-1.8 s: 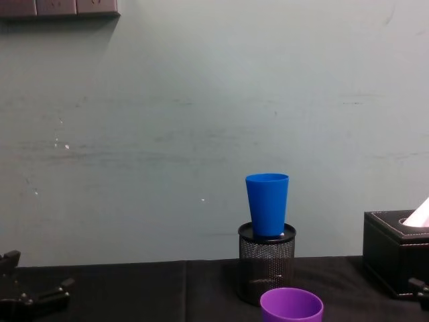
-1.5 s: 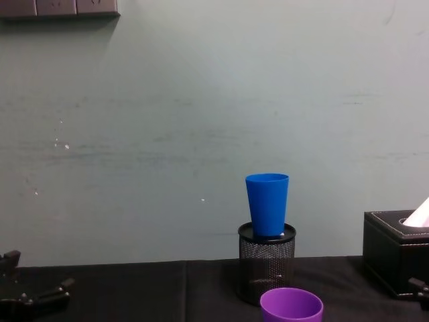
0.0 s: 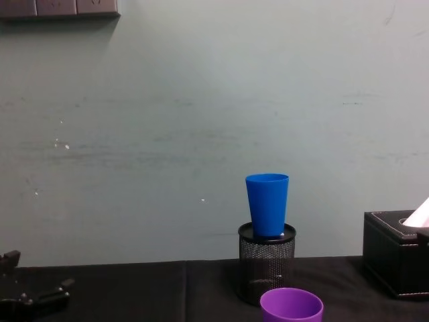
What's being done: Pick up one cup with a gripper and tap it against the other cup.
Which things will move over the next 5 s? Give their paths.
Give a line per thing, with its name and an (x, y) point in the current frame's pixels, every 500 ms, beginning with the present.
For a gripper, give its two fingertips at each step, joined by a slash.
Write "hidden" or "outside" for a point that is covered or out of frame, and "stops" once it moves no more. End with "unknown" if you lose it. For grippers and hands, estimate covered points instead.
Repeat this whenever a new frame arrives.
purple plastic cup: (292, 317) (292, 317) (292, 317) (292, 317) (291, 316) (290, 315) (293, 303) (297, 287) (296, 267) (296, 246) (296, 230)
robot's right gripper: (420, 237)/outside (398, 303)/outside outside/(373, 316) outside/(335, 305) outside/(303, 297) outside/(299, 293) (260, 319)/(294, 296) (265, 278)/(298, 256) (263, 219)/(296, 200) (261, 214)/(294, 197) (262, 214)/(295, 197)

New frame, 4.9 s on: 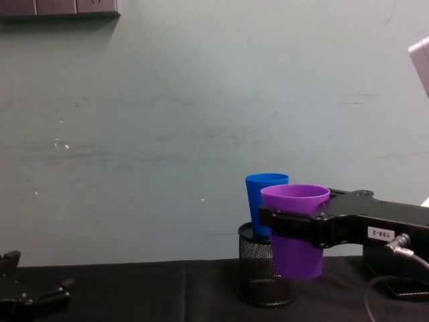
purple plastic cup: (296, 230) (296, 230) (296, 230) (296, 230) (296, 230) (295, 231) (295, 233) (288, 236) (279, 226) (275, 216) (273, 210)
robot's right gripper: (261, 214)/(295, 197) (262, 215)/(295, 197) (262, 214)/(295, 197) (262, 214)/(295, 197) (262, 214)/(295, 197) (262, 214)/(295, 197) (262, 214)/(295, 197) (257, 217)/(289, 205) (253, 211)/(284, 202) (247, 202)/(277, 193) (247, 195)/(277, 187)

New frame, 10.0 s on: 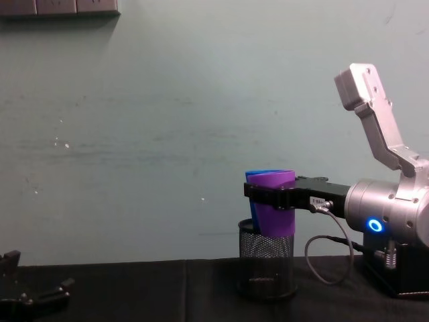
purple plastic cup: (273, 202) (276, 220) (280, 239) (287, 262) (303, 301) (308, 312) (305, 316) (304, 318) stops
robot's right gripper: (247, 189)/(277, 181) (247, 189)/(277, 181) (244, 193)/(274, 185) (251, 247)/(284, 234) (273, 297)/(306, 279) (274, 312)/(308, 291) (271, 320)/(305, 299) outside/(304, 302) outside/(310, 300) (262, 277)/(309, 252) (311, 237)/(363, 225)

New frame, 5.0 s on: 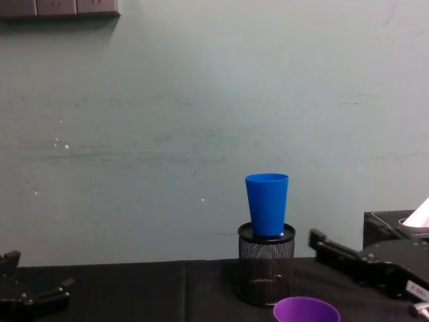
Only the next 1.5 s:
robot's right gripper: (311, 237)/(363, 225) (345, 274)/(402, 262) (343, 282)/(400, 268) (343, 280)/(400, 267)

